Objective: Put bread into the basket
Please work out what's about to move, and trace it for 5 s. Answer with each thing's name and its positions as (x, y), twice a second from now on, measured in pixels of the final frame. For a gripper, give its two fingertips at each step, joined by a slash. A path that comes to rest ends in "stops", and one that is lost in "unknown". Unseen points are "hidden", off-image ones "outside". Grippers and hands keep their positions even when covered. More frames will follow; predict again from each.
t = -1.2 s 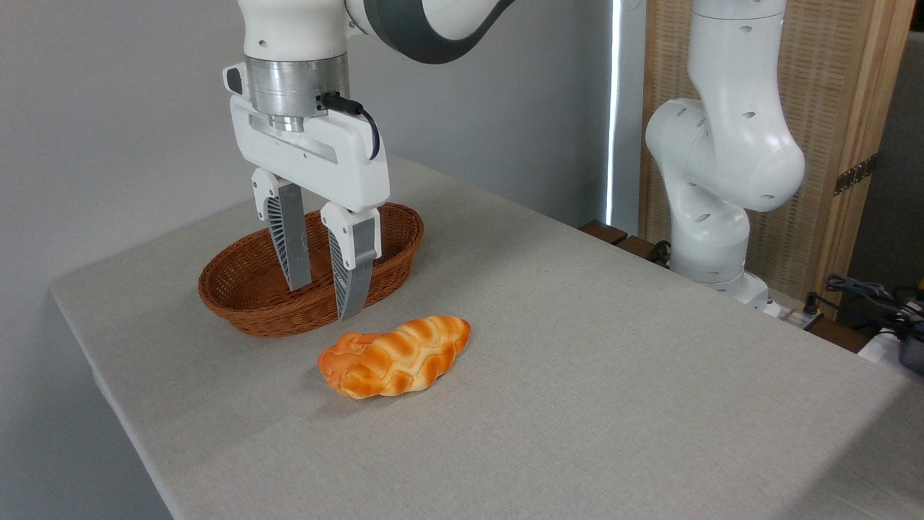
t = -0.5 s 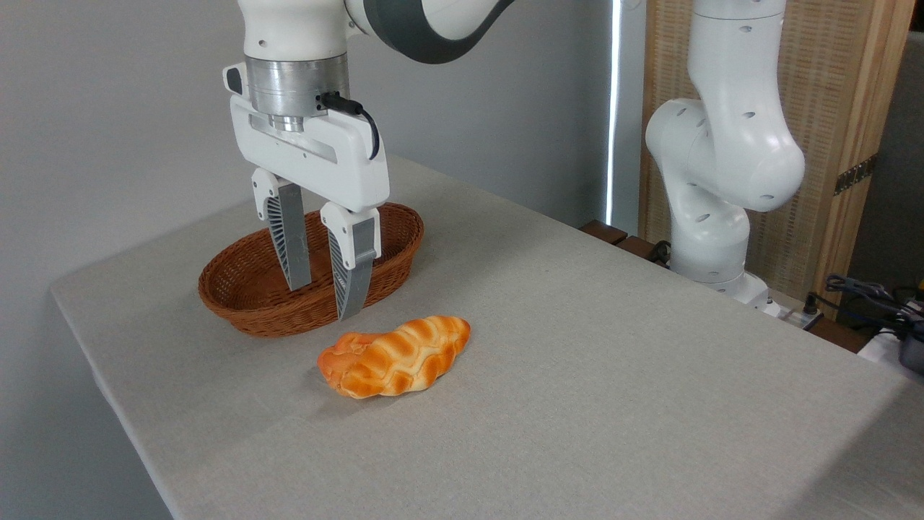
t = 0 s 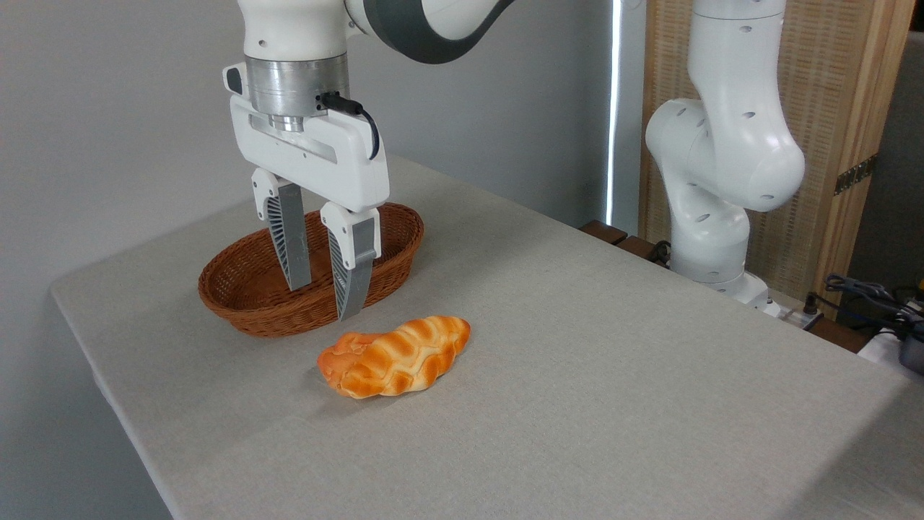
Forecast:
long golden croissant bread: (406, 357) (406, 357) (406, 357) (411, 363) (440, 383) (440, 383) (446, 391) (446, 391) (443, 391) (346, 300) (319, 245)
robot gripper: (299, 289)/(348, 318) (325, 298)/(368, 328) (391, 332)/(424, 364) (409, 348)/(445, 383) (417, 354)/(453, 393) (417, 355)/(452, 393) (430, 373)/(463, 410) (436, 378)/(462, 409) (439, 386)/(455, 404) (344, 292)/(357, 308) (317, 238)/(328, 252)

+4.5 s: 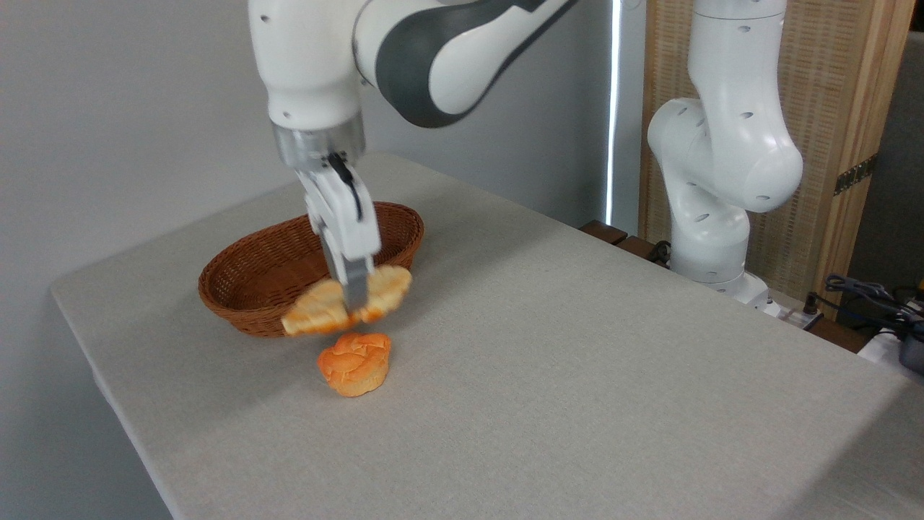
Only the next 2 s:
long golden croissant bread: (346, 300) (319, 245) (309, 244) (312, 280) (310, 285)
robot gripper: (344, 292)/(357, 308) (317, 238)/(328, 252) (302, 215)/(318, 236) (296, 211)/(321, 246) (296, 272)/(333, 303)

